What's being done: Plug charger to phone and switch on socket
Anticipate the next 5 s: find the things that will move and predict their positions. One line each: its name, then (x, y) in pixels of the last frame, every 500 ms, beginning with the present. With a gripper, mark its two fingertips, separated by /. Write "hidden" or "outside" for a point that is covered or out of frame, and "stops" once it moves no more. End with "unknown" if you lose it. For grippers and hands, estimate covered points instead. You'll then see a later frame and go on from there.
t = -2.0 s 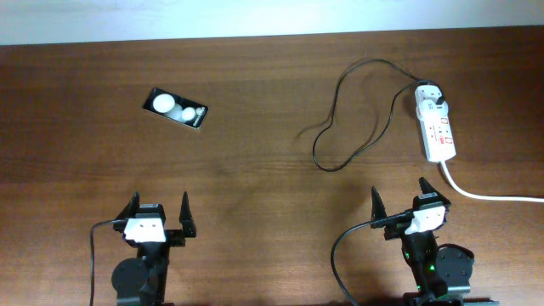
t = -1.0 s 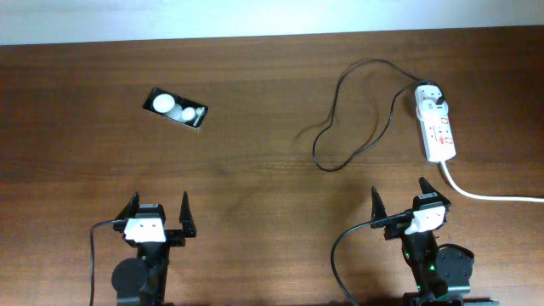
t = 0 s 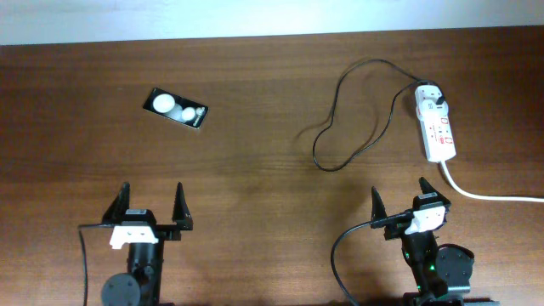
black smartphone: (175, 108) (175, 108) (175, 108) (175, 108) (175, 108) (181, 119) (188, 134) (190, 134) (187, 123) (191, 122) (220, 151)
robot's left gripper: (130, 185)/(179, 184) (105, 144)/(161, 142) (136, 153)/(174, 130) (159, 117)/(183, 88) (169, 121)/(189, 93) (170, 121)/(187, 107) (176, 145)/(206, 127) (178, 142)/(206, 125) (175, 146)/(198, 134) (150, 91)/(185, 77) (155, 199)/(186, 181)

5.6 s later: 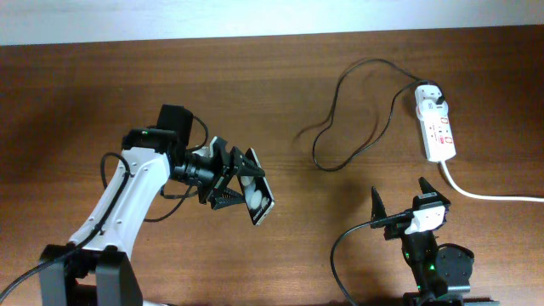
black smartphone: (255, 187) (258, 175) (259, 167) (259, 167) (259, 165) (261, 165) (259, 171) (238, 194) (233, 196) (235, 206) (241, 201)
robot's left gripper: (247, 197)/(263, 174) (251, 177)/(264, 155) (251, 177)/(264, 155) (251, 177)/(264, 155) (250, 177)/(263, 154) (234, 168)/(248, 141) (211, 222)/(224, 198) (228, 204)/(220, 177) (231, 186)/(230, 180) (233, 193)/(233, 192) (238, 191)/(239, 191)
robot's right gripper: (375, 188)/(419, 179) (342, 218)/(348, 214) (317, 194)/(344, 178) (251, 182)/(270, 177) (258, 175)/(261, 174) (260, 181)/(261, 181) (273, 174)/(273, 175) (246, 202)/(246, 202) (242, 198)/(242, 199) (252, 200)/(256, 211) (311, 199)/(347, 219)

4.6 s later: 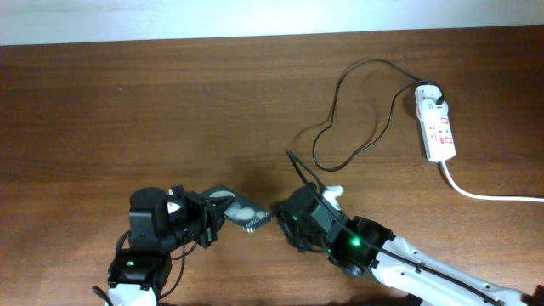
black smartphone: (235, 207) (243, 199) (251, 193) (250, 193) (250, 194) (249, 194) (249, 193) (251, 194) (248, 193) (245, 179) (249, 158)
black charger cable: (368, 112) (368, 112) (368, 114) (367, 125) (360, 144) (359, 143) (366, 146) (371, 153) (377, 158) (384, 177) (385, 205)
robot's left gripper: (232, 200)/(232, 199) (243, 187)/(243, 187) (253, 184)/(254, 183) (252, 183)/(252, 183) (252, 185)/(252, 185) (251, 185)/(251, 184) (253, 183)/(254, 183) (254, 184)/(254, 183) (254, 184)/(254, 183) (248, 178)/(249, 178) (256, 145)/(256, 145)
robot's right gripper: (273, 207)/(280, 220) (317, 180)/(354, 198) (324, 92)/(350, 106) (316, 143)/(317, 143) (280, 133)/(315, 134) (289, 104)/(300, 110) (307, 175)/(317, 173) (339, 110)/(363, 123) (339, 127)/(340, 127) (325, 153)/(325, 153) (307, 238)/(307, 238)

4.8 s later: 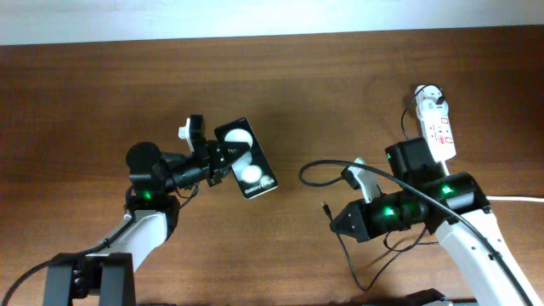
black smartphone: (246, 158) (255, 159) (255, 159) (253, 159) (253, 160) (264, 160) (290, 163) (274, 156) (269, 159) stops
black charger cable: (389, 202) (377, 208) (371, 203) (369, 202) (368, 201) (368, 201) (368, 201) (362, 202) stops
robot's left gripper: (249, 148)/(249, 148) (258, 148)/(258, 147) (259, 148)/(259, 148) (258, 149)/(258, 149) (257, 152)/(257, 151) (263, 151)/(263, 151) (284, 161)/(284, 161) (273, 152)/(273, 152) (271, 153)/(276, 152) (245, 153)/(275, 143) (190, 173)/(226, 160)
robot's right gripper: (332, 226)/(333, 226) (301, 241)/(301, 241) (281, 224)/(281, 224) (278, 220)/(278, 220) (275, 218)/(275, 218) (263, 205)/(264, 204) (329, 248)/(367, 222) stops

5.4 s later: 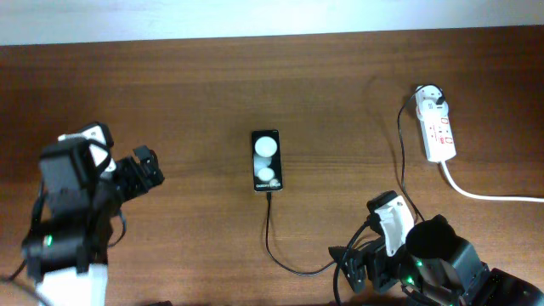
robot's left gripper: (109, 176)/(153, 156) (168, 227)/(210, 235) (175, 250)/(221, 275) (164, 192)/(208, 204) (138, 193)/(185, 194) stops
robot's right gripper: (332, 250)/(370, 225) (332, 250)/(370, 225) (332, 250)/(370, 225) (332, 250)/(370, 225) (332, 250)/(370, 225) (332, 250)/(370, 225) (334, 234)/(375, 215) (338, 198)/(367, 200) (452, 124)/(452, 124) (447, 119)/(448, 119) (440, 143)/(440, 143)

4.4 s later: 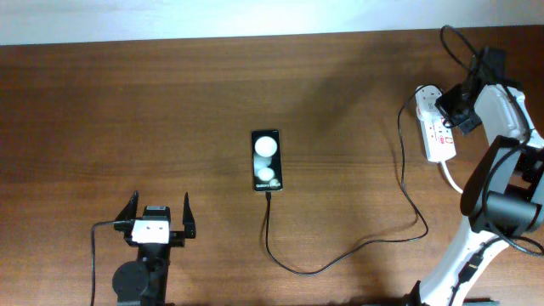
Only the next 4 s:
robot's right gripper: (449, 116)/(449, 117) (432, 126)/(432, 126) (466, 165)/(469, 168) (451, 209)/(499, 244) (397, 221)/(438, 232) (380, 193)/(421, 187) (382, 185)/(425, 181) (384, 185)/(429, 180) (384, 185)/(429, 180)

